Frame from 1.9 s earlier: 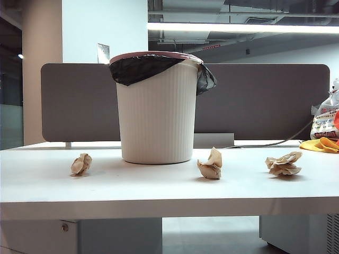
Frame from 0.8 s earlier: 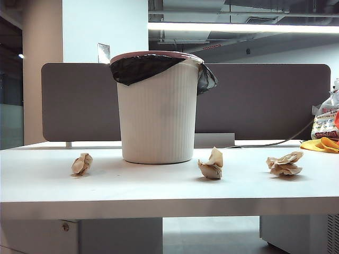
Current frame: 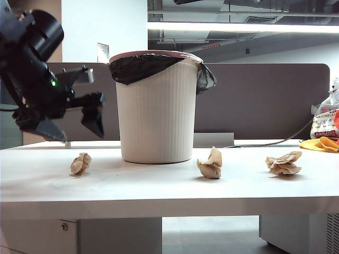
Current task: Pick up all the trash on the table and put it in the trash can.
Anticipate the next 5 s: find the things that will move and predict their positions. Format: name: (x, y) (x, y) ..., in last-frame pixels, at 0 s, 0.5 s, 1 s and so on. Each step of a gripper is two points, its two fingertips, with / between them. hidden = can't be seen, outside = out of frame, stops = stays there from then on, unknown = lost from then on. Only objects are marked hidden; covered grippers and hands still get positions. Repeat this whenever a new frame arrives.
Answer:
small crumpled brown paper ball: (81, 164) (87, 142) (95, 115) (113, 30) hidden hidden hidden hidden hidden hidden hidden
robot's left gripper: (65, 137)/(100, 134) (74, 154)/(87, 154) (99, 104)/(101, 103) outside (138, 43)/(161, 32) (139, 15)/outside (169, 17)/outside (176, 103)/(218, 86) (192, 152)/(234, 143) (193, 158)/(234, 152) (193, 164)/(234, 158)

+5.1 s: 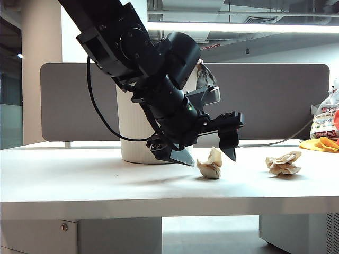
pointed crumpled brown paper ball: (210, 165) (220, 151) (213, 50) hidden (148, 40) (160, 50) (160, 51) (160, 51) (160, 51) (160, 51) hidden
robot's left gripper: (193, 164)/(234, 158) (216, 162)/(220, 162) (212, 29)/(214, 28) outside (139, 47)/(141, 47) (128, 39)/(155, 30) outside (232, 51)/(271, 27) (259, 131)/(304, 119) (263, 138)/(307, 130) (264, 156)/(308, 149)

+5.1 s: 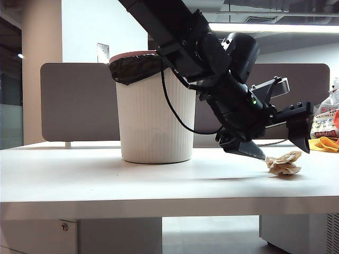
large crumpled brown paper ball: (284, 164) (288, 164) (295, 164) (297, 165) (297, 165) (297, 165) (301, 166) (303, 155) (281, 70) hidden (166, 43)
robot's left gripper: (264, 157)/(309, 149) (288, 163)/(291, 162) (289, 124)/(291, 123) (261, 82)/(291, 67) (281, 141)/(328, 130) (268, 156)/(314, 150) (280, 171)/(326, 161) (300, 169)/(302, 168) (268, 54)/(270, 53) outside (148, 42)/(166, 34)

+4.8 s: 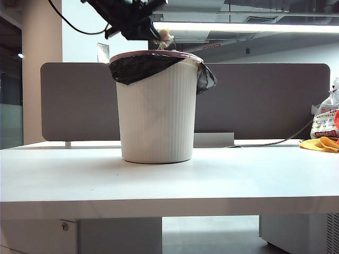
large crumpled brown paper ball: (163, 39) (172, 51) stops
robot's left gripper: (156, 38)/(158, 37) (139, 38)/(167, 27) outside outside outside (5, 68)/(7, 67) (2, 117)/(4, 116) (2, 122)/(4, 121) (2, 123)/(4, 123) outside outside
robot's right gripper: outside outside outside outside outside (309, 73)/(309, 73) (318, 128)/(318, 128) (322, 145)/(322, 145) (334, 159)/(334, 159) (335, 134)/(335, 134) outside

